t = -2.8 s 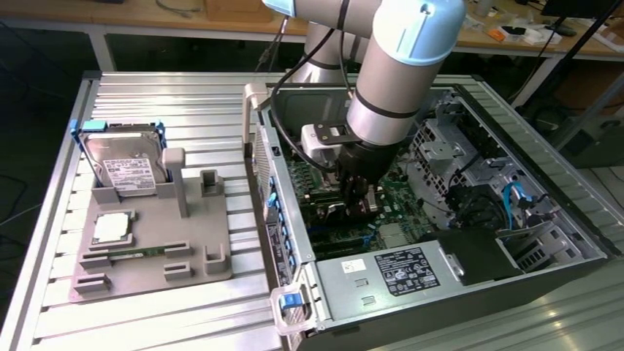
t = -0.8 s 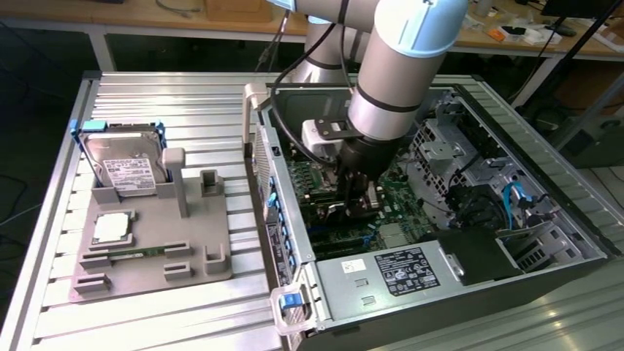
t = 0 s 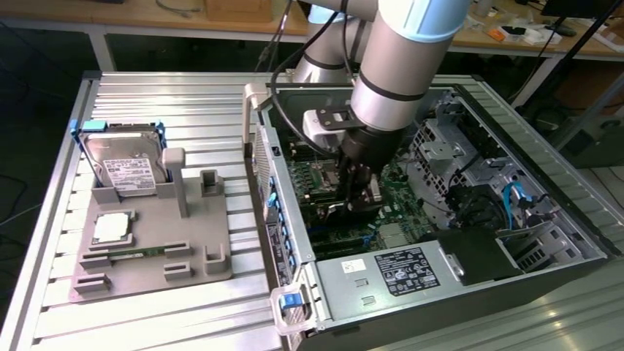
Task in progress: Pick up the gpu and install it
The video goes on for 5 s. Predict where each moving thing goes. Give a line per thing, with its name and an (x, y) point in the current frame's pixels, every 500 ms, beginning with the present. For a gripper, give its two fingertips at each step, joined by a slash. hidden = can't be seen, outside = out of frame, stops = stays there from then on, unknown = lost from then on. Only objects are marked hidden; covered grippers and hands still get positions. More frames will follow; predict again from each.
gripper: (342, 195)/(348, 211) (344, 192)/(350, 208) (344, 188)/(351, 204) (344, 185)/(350, 201) (341, 183)/(346, 196) (343, 188)/(343, 190) (343, 188)/(343, 190) (343, 188)/(343, 190) (340, 188)/(341, 190) (328, 189)/(329, 191) (317, 191)/(317, 193)

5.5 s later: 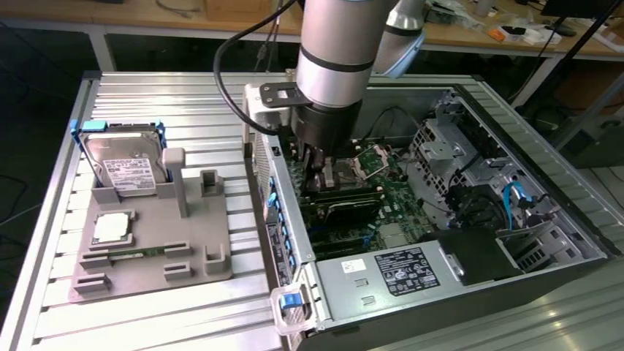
gripper: (309, 191)/(309, 193) (308, 190)/(308, 192) (303, 190)/(304, 192) (306, 188)/(307, 190) (300, 187)/(301, 189) (297, 188)/(297, 190) (295, 190)/(296, 192) (294, 192)/(295, 194) (294, 193)/(295, 195) (296, 193)/(297, 195) (300, 190)/(300, 192)

